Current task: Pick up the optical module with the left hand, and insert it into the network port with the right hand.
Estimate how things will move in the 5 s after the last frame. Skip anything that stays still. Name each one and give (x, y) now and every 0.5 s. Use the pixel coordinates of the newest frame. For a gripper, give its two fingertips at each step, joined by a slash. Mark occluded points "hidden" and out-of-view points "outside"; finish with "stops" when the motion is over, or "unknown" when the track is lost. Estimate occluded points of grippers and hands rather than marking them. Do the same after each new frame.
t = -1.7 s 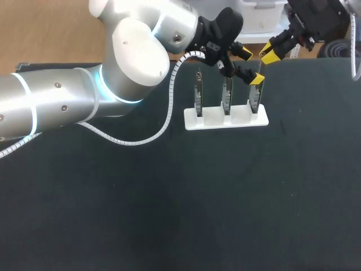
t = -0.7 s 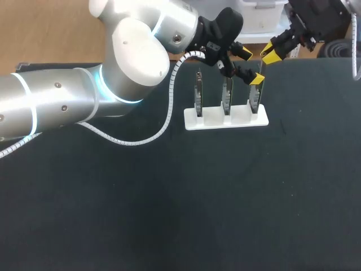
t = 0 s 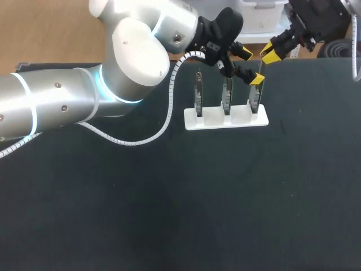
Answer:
robot's right gripper: (264, 59)/(262, 56) (263, 59)/(262, 55) (266, 61)/(265, 58) (267, 60)/(266, 56) (265, 59)/(264, 56) (264, 59)/(263, 56) (263, 60)/(262, 57) (263, 62)/(262, 59) (263, 64)/(261, 61) (265, 69)/(260, 53) (275, 70)/(267, 49)

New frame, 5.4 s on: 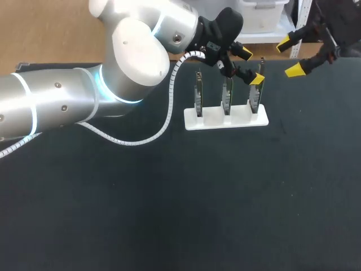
small metal optical module: (261, 66) (261, 66) (261, 66) (261, 66) (261, 66) (260, 70) (259, 73) stops
robot's right gripper: (286, 72)/(278, 50) (283, 64)/(281, 57) (276, 54)/(276, 54) (269, 48)/(269, 48) (262, 53)/(262, 53) (263, 56)/(263, 56) (262, 58)/(262, 58) (261, 61)/(261, 61) (260, 64)/(260, 63) stops

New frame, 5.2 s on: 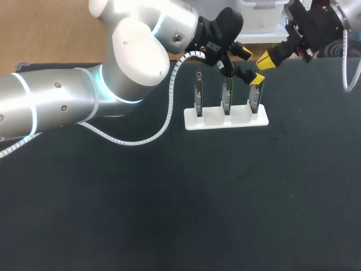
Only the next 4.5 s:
robot's left gripper: (249, 58)/(260, 79) (249, 58)/(260, 79) (249, 58)/(260, 79) (249, 58)/(260, 79) (249, 58)/(260, 79) (249, 58)/(260, 79) (249, 58)/(260, 79) (249, 56)/(260, 78) (238, 44)/(251, 66) (230, 39)/(244, 63)
robot's right gripper: (258, 66)/(258, 66) (258, 67)/(258, 67) (258, 67)/(258, 67) (258, 68)/(258, 68) (258, 66)/(258, 66) (268, 60)/(268, 59) (277, 64)/(277, 63) (278, 64)/(278, 64) (280, 62)/(280, 62) (283, 60)/(283, 60)

